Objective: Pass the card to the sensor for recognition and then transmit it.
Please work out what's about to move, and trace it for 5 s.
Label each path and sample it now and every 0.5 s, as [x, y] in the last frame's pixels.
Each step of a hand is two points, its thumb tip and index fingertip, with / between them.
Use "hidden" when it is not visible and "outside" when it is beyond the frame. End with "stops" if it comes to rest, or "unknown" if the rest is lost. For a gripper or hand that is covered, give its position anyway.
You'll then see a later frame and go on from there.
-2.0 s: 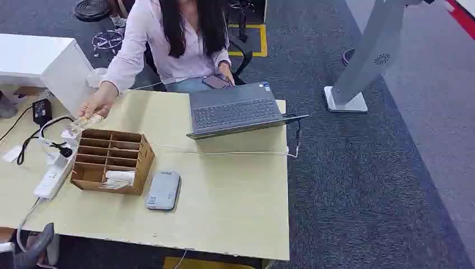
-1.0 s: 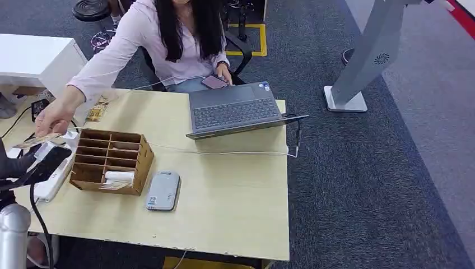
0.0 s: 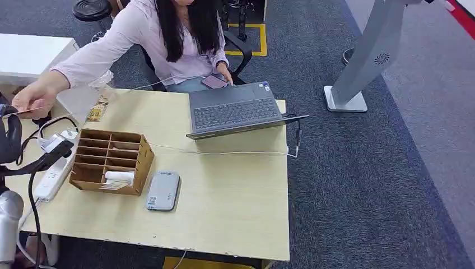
printed picture card: [22, 112] [38, 129] [98, 135] [132, 141] [150, 153] [161, 165] [164, 172] [156, 161] [129, 132] [96, 104] [99, 111]
robot hand: [14, 117]/[10, 108] [32, 133]/[31, 125] [93, 139]/[94, 130] [126, 144]/[129, 136] [145, 157]/[148, 148] [157, 166]/[160, 158] [162, 174]/[166, 164] [153, 163]/[157, 154] [127, 136]/[129, 127] [95, 108]/[94, 98] [95, 115]/[94, 104]
human hand on the left: [20, 110]/[14, 111] [59, 102]/[52, 117] [182, 77]/[185, 86] [212, 74]/[216, 84] [207, 74]/[211, 83] [205, 74]/[211, 83] [203, 74]/[212, 83] [206, 74]/[213, 83] [206, 75]/[213, 85] [204, 75]/[210, 82] [177, 69]/[186, 80]

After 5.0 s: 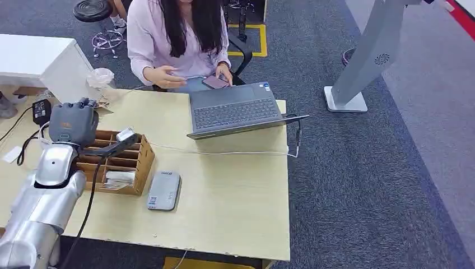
printed picture card: [99, 111] [101, 112] [122, 106] [150, 115] [159, 119] stops
robot hand: [95, 115]/[94, 104] [96, 116]/[95, 105] [104, 127]/[101, 94] [128, 148]/[124, 108] [141, 169]/[138, 131] [152, 189]/[149, 153] [150, 214]/[151, 178] [135, 217]/[131, 179] [119, 212]/[110, 171] [105, 202]/[95, 160] [104, 199]/[94, 157]
human hand on the left: [177, 69]/[186, 80] [113, 104]/[116, 109] [120, 105]/[117, 108] [147, 110]/[140, 115] [177, 91]/[168, 96] [201, 77]/[206, 85] [204, 74]/[209, 81] stops

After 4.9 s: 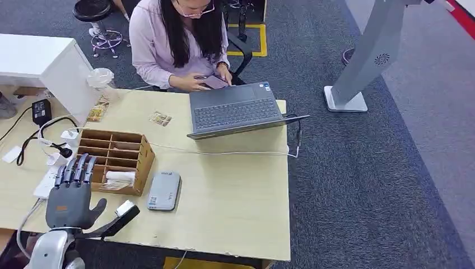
tan printed card: [115, 184] [115, 184] [115, 184] [115, 184] [115, 184] [115, 184] [115, 184] [115, 184] [117, 181] [118, 178] [117, 170]
robot hand: [104, 199]/[94, 158] [106, 198]/[97, 156] [109, 196]/[101, 155] [112, 195]/[106, 154] [118, 195]/[114, 153] [122, 194]/[118, 152] [121, 194]/[116, 152] [119, 193]/[114, 151] [117, 186]/[114, 163] [115, 180]/[114, 171] [113, 171]/[111, 161]
human hand on the left: [205, 75]/[209, 82] [205, 75]/[210, 82] [205, 75]/[211, 83] [205, 75]/[211, 83] [204, 75]/[211, 83] [202, 75]/[210, 83] [200, 74]/[207, 82] [198, 74]/[205, 81] [176, 97]/[175, 104] [163, 112]/[157, 120] [164, 111]/[159, 121]

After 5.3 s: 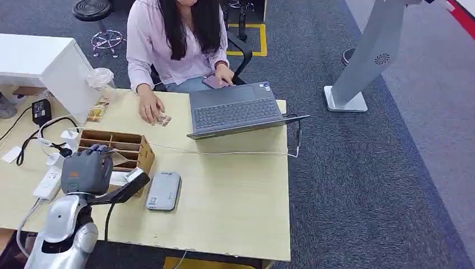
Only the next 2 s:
tan printed card: [114, 158] [96, 114] [80, 84] [90, 91] [150, 118]
robot hand: [110, 159]/[108, 149] [88, 114]/[86, 104] [74, 88]/[72, 78] [74, 95]/[70, 77] [80, 118]/[61, 77]
human hand on the left: [164, 111]/[160, 121] [141, 99]/[135, 111] [81, 81]/[78, 89] [96, 88]/[92, 98] [156, 107]/[154, 118]
human hand on the right: [220, 82]/[231, 85] [223, 78]/[232, 85] [223, 78]/[232, 85] [220, 77]/[231, 84] [210, 75]/[226, 81]

